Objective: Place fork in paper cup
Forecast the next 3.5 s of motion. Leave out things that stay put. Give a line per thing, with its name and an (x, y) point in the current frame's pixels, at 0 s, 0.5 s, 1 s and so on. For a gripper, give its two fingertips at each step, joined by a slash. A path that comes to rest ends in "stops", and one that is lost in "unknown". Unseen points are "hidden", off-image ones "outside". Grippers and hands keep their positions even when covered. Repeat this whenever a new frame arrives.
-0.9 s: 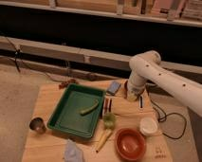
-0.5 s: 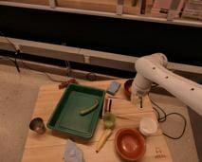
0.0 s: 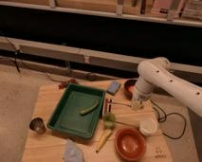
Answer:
metal fork: (123, 104) (125, 110) (129, 114) (130, 115) stops
robot's right gripper: (135, 110)/(135, 109) (137, 115)/(137, 114) (145, 118)/(144, 117) (142, 120)/(142, 111) (145, 122)/(144, 113) stops

